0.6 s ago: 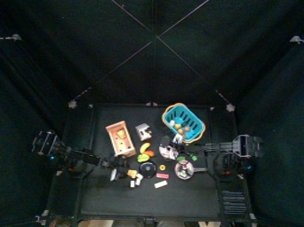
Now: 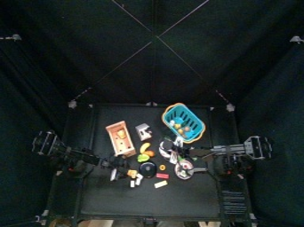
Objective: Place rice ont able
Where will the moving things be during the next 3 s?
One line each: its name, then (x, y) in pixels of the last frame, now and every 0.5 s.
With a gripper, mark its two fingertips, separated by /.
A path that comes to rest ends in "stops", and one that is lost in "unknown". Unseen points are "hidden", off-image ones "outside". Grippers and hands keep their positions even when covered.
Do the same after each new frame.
small yellow ring: (162, 167) hidden hidden hidden hidden hidden (161, 160)
right gripper: (160, 148)/(164, 137) (159, 158)/(162, 147) (158, 168)/(160, 157) (155, 172)/(157, 161) (151, 174)/(153, 163) (149, 175)/(151, 164) (147, 176)/(149, 166)

